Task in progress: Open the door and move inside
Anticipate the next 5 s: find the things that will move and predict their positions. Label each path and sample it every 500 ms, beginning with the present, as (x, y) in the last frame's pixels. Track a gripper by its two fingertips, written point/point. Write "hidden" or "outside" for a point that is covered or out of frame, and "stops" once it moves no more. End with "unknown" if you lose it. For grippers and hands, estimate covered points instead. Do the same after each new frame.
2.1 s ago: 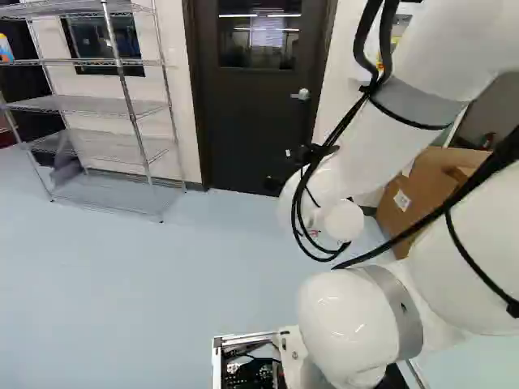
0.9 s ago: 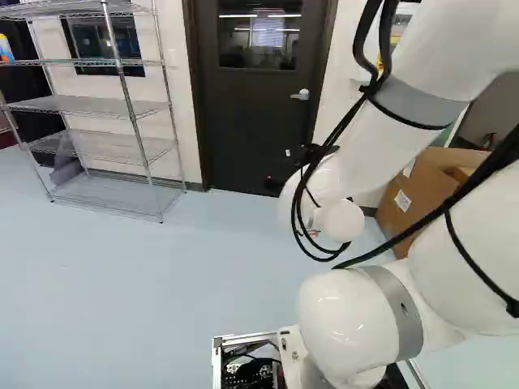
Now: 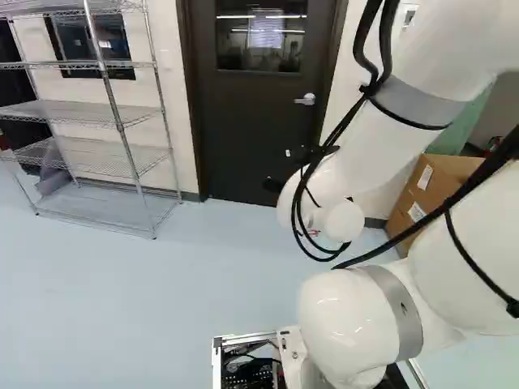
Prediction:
dark door with window and silver lever handle: (259, 97) (247, 100) (223, 105) (225, 109) (223, 113) (225, 118) stops
robot's right gripper: (269, 176)/(304, 175) (269, 176)/(304, 175) (269, 176)/(304, 175) (269, 176)/(304, 175) (269, 176)/(304, 175) (269, 176)/(304, 175) (269, 176)/(304, 175) (268, 172)/(302, 170) (267, 159)/(300, 158) (266, 145)/(299, 144) (266, 133)/(300, 133)

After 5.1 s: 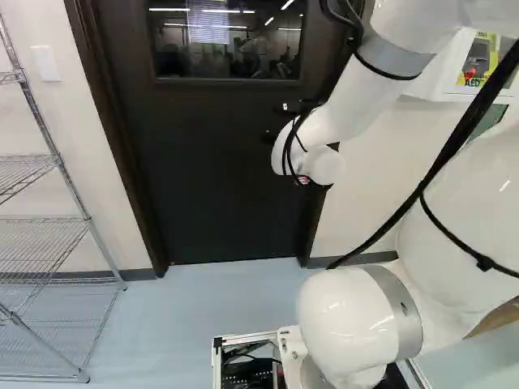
robot's right gripper: (267, 131)/(300, 131) (269, 117)/(303, 117) (271, 110)/(304, 108) (271, 108)/(304, 106) (270, 108)/(301, 106) (269, 116)/(299, 114) (266, 124)/(296, 122) (269, 133)/(298, 131) (271, 141)/(299, 139) (271, 147)/(299, 146) (272, 146)/(300, 145)

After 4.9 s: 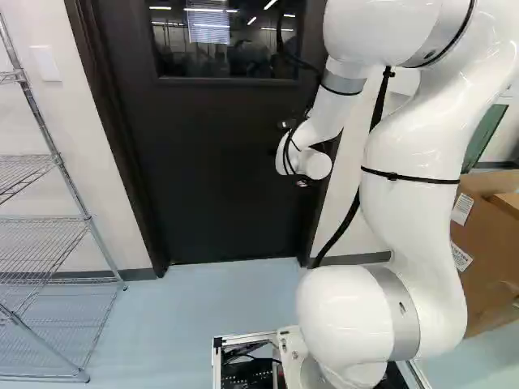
dark door with window and silver lever handle: (226, 119) (225, 118) (222, 116) (218, 114) (215, 112) (213, 111) stops
robot's right gripper: (272, 147)/(300, 145) (274, 143)/(301, 143) (272, 140)/(298, 140) (270, 136)/(295, 136) (263, 133)/(287, 131) (258, 131)/(281, 127) (258, 132)/(281, 128) (253, 136)/(277, 131) (246, 138)/(270, 134) (236, 140)/(261, 135) (226, 140)/(251, 134)

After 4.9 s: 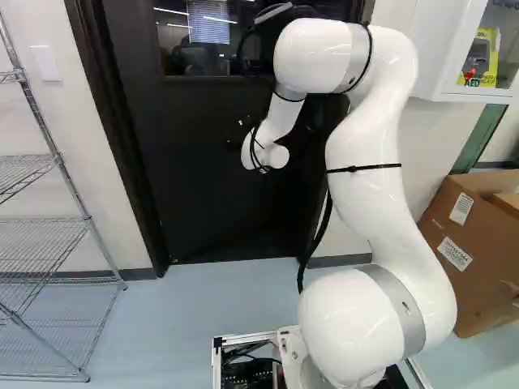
robot's right gripper: (228, 140)/(253, 134) (219, 138)/(243, 132) (213, 136)/(237, 130) (208, 135)/(231, 128) (210, 135)/(233, 129) (218, 136)/(242, 132) (225, 139)/(250, 135) (232, 141)/(259, 138) (240, 145)/(268, 142) (248, 148)/(277, 146) (254, 153)/(284, 151)

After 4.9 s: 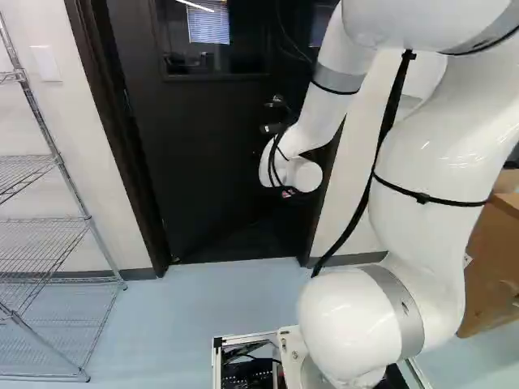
dark door with window and silver lever handle: (204, 109) (204, 109) (205, 109) (184, 115) (163, 121) (154, 126) (157, 130) (162, 135) (169, 141) (177, 144) (179, 145)

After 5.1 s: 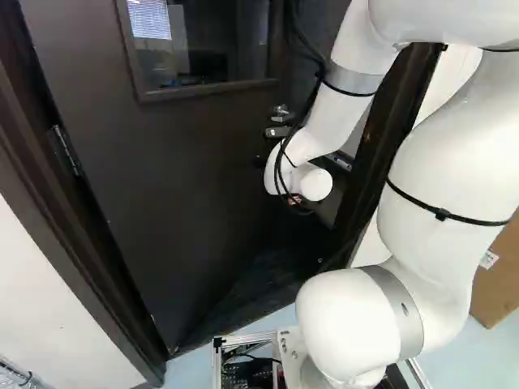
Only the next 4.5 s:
dark door with window and silver lever handle: (178, 145) (178, 145) (178, 145) (178, 144) (177, 144) (172, 143) (168, 141) (163, 139) (157, 138) (150, 136)
robot's right gripper: (258, 156)/(289, 154) (258, 153)/(289, 152) (254, 151)/(284, 151) (249, 152)/(279, 152) (244, 152)/(273, 153) (236, 151)/(265, 153) (226, 151)/(256, 152) (217, 151)/(246, 151) (206, 152)/(236, 150) (195, 153)/(224, 149)

